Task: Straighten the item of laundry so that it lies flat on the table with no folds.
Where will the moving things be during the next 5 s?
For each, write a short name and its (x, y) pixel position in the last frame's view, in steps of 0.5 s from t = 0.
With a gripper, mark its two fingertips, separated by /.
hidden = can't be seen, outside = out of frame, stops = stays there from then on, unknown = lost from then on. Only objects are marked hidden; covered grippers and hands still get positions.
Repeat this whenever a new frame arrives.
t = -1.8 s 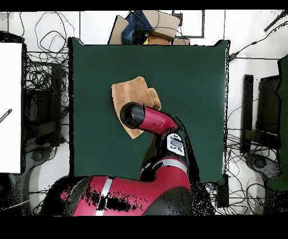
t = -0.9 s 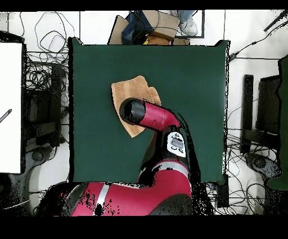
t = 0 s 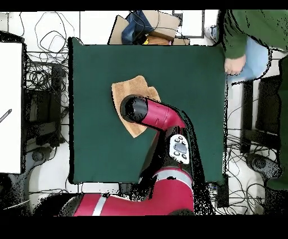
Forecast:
robot gripper: (134, 107)/(137, 108) (131, 107)/(141, 108) (130, 110)/(142, 111) (131, 115)/(143, 116) (131, 116)/(143, 117) (131, 115)/(143, 116) (132, 109)/(143, 111) (132, 102)/(143, 103) (132, 98)/(143, 100) stops

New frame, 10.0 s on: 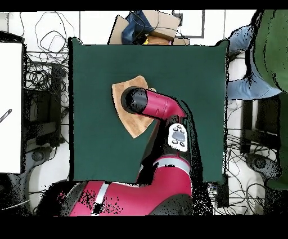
robot gripper: (131, 101)/(142, 102) (131, 101)/(141, 102) (132, 101)/(142, 102) (133, 101)/(143, 103) (134, 102)/(144, 103) (135, 102)/(144, 103) (135, 102)/(144, 103) (135, 102)/(144, 103) (135, 102)/(144, 103) (136, 102)/(143, 103) (138, 103)/(141, 103)

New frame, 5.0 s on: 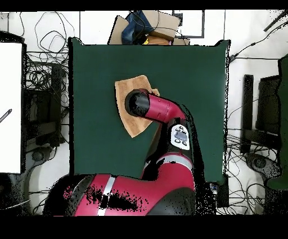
tan towel: (136, 104) (136, 104) (137, 105) (137, 106) (137, 106) (136, 107) (134, 107) (132, 108) (131, 106) stops
robot gripper: (138, 103)/(141, 103) (138, 103)/(141, 104) (138, 104)/(141, 104) (138, 105)/(141, 105) (138, 106)/(140, 106) (136, 106)/(139, 107) (131, 106)/(133, 107) (126, 107)/(129, 107) (122, 106)/(134, 107) (126, 107)/(138, 108) (129, 110)/(140, 111)

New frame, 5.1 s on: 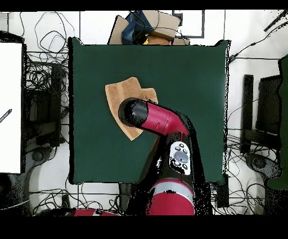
robot gripper: (129, 110)/(141, 111) (128, 113)/(138, 114) (127, 114)/(138, 116) (127, 115)/(138, 116) (128, 112)/(138, 113) (130, 109)/(139, 110) (132, 107)/(135, 108) (130, 106)/(134, 107) (128, 105)/(134, 106) (126, 109)/(136, 111) (126, 114)/(136, 116)

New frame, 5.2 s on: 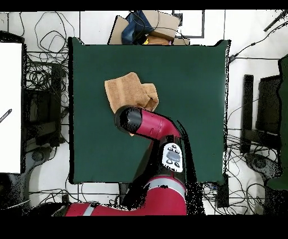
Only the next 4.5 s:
robot gripper: (126, 116)/(136, 117) (126, 115)/(136, 116) (126, 112)/(137, 113) (127, 108)/(138, 109) (128, 103)/(138, 104) (128, 100)/(139, 101) (129, 99)/(139, 100) (128, 99)/(138, 100) (129, 99)/(136, 100) (130, 99)/(134, 100)

